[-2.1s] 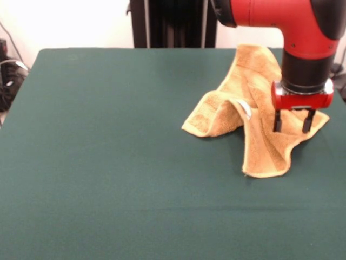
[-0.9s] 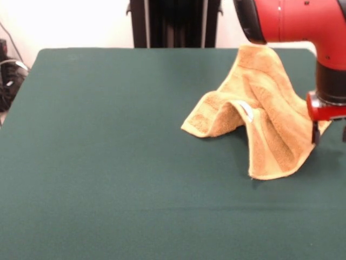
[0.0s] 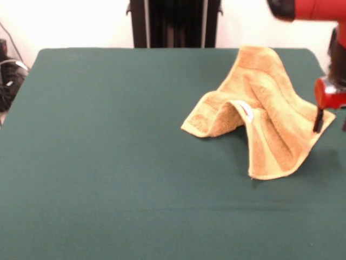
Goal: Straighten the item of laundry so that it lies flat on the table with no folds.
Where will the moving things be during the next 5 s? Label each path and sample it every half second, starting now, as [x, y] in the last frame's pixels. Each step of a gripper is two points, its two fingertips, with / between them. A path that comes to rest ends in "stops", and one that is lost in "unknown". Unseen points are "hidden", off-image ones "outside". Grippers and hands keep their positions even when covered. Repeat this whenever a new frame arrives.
gripper: outside/[325, 132] outside outside/[330, 123] [343, 125]/[316, 126] outside/[321, 127] [342, 125]/[315, 126] [337, 122]/[309, 123] [332, 122]/[303, 122] [321, 122]/[293, 122] [309, 123]/[282, 123] [302, 126]/[275, 126]

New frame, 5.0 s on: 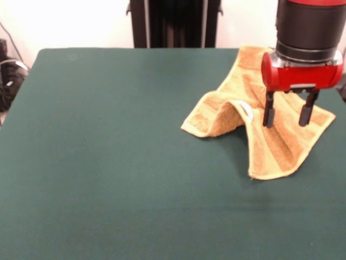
gripper: [302, 126]/[275, 126] [302, 121]/[275, 122] [298, 115]/[270, 115] [294, 115]/[266, 116] [294, 115]/[266, 116] [281, 115]/[255, 115] [268, 114]/[243, 115] [261, 115]/[236, 115] stops

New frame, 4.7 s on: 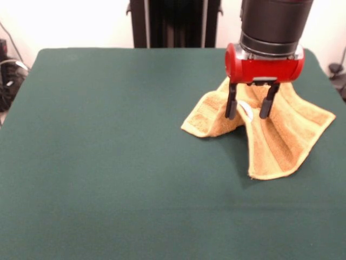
gripper: [262, 117]/[236, 117] [262, 118]/[237, 118] [258, 119]/[233, 119] [247, 125]/[224, 125] [239, 130]/[216, 130] [257, 131]/[234, 133] [268, 132]/[245, 134] [264, 132]/[240, 135] [263, 132]/[240, 135] [263, 132]/[240, 134] [264, 129]/[241, 131]

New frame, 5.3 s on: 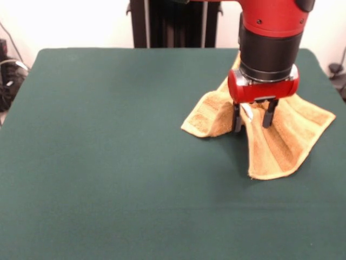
gripper: [265, 127]/[242, 129] [266, 122]/[244, 125] [266, 119]/[244, 122] [265, 119]/[243, 122] [261, 119]/[240, 121] [259, 118]/[239, 121] [260, 118]/[240, 121] [260, 114]/[240, 117] [258, 107]/[238, 110] [253, 110]/[233, 112] [238, 120]/[224, 122]

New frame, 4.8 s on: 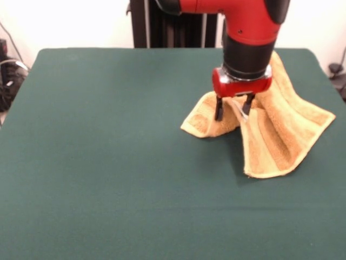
orange towel: [261, 112] [260, 113] [260, 113] [260, 113] [259, 115] [259, 117] [258, 118] [258, 120] [257, 122] [254, 126] [252, 129]
gripper: [238, 120]/[224, 122] [231, 121]/[231, 121] [231, 121]/[231, 121] [232, 122]/[232, 122] [230, 128]/[230, 128] [228, 136]/[228, 136] [228, 141]/[228, 141] [226, 144]/[226, 144] [222, 149]/[222, 149] [213, 155]/[213, 155] [211, 156]/[211, 156]

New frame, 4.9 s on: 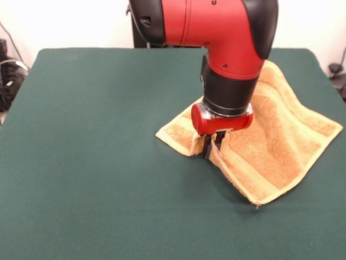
orange towel: [252, 128] [252, 129] [249, 132] [243, 137] [239, 140] [238, 141] [237, 141] [238, 141] [238, 141] [236, 144] [235, 145]
gripper: [212, 156]/[212, 156] [211, 157]/[211, 157] [208, 159]/[208, 159] [194, 162]/[194, 162] [186, 165]/[186, 165] [185, 167]/[185, 167] [185, 167]/[185, 167] [185, 166]/[185, 166] [186, 162]/[186, 162] [193, 158]/[178, 159] [184, 156]/[161, 157]

